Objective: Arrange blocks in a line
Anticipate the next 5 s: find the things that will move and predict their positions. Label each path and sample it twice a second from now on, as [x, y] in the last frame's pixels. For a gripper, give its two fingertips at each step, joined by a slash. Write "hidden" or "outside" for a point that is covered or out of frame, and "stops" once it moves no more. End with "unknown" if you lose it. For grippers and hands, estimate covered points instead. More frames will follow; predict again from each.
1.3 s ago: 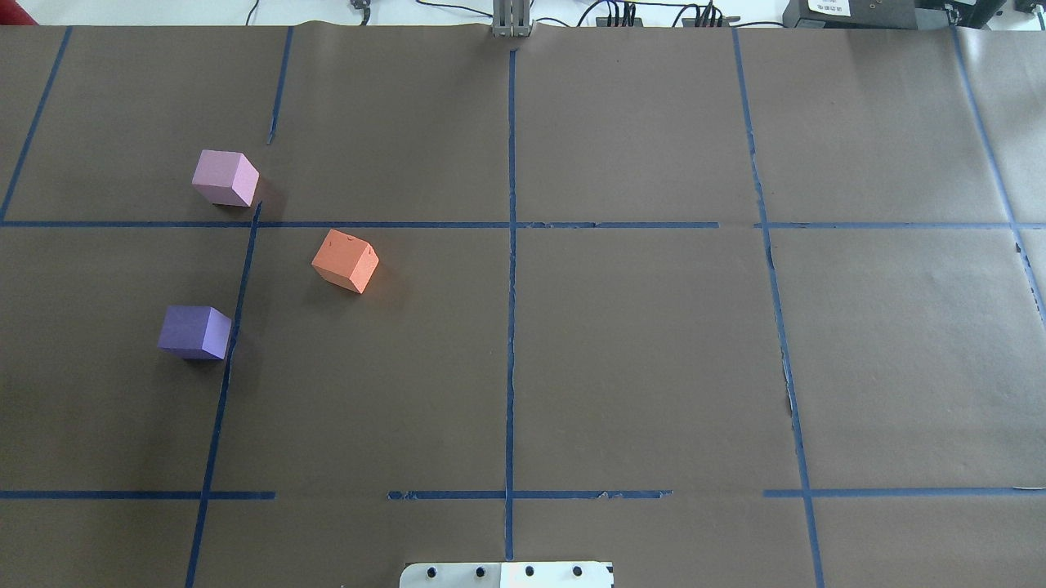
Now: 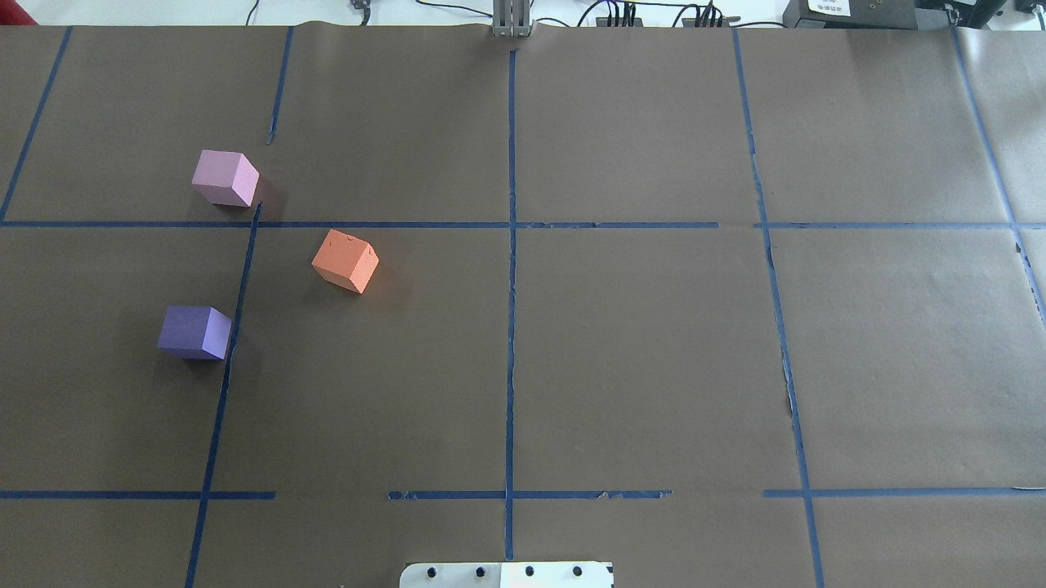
orange block: [345, 261] [345, 261] [345, 261] [345, 261] [345, 261] [342, 261] [330, 268] [252, 255] [223, 253] [218, 258] [214, 261]
robot's left gripper: outside [74, 190]/[126, 206] [253, 222]/[305, 236] [299, 228]/[352, 243] [318, 243]/[371, 258] [322, 246]/[365, 258] [321, 260]/[354, 269] [239, 242]/[275, 247] [195, 245]/[229, 248] [187, 246]/[228, 249] [137, 197]/[198, 202]

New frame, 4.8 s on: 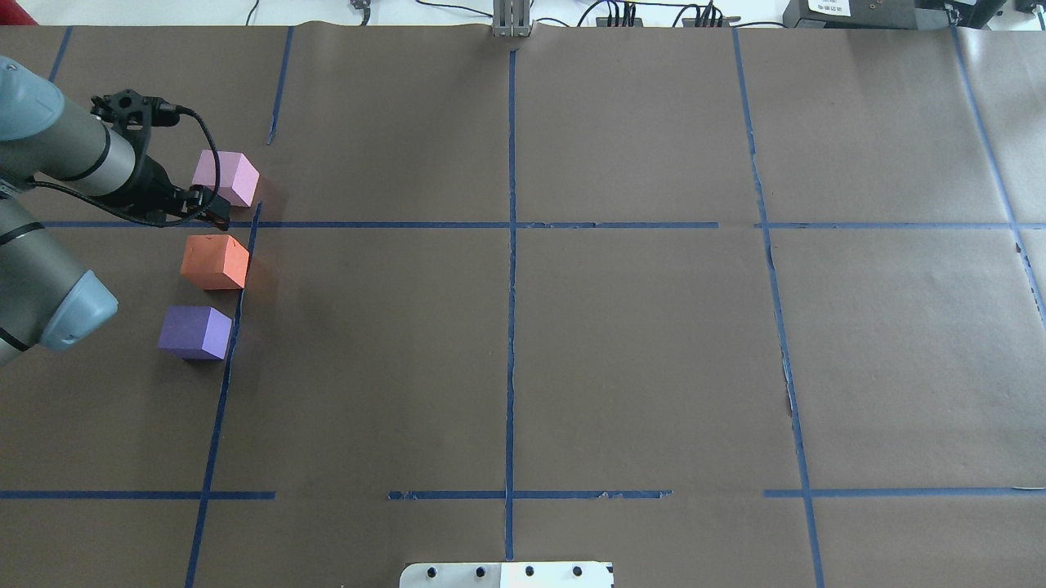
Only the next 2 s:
robot's left gripper: [161, 219]/[220, 223] [12, 156]/[75, 172] outside outside outside

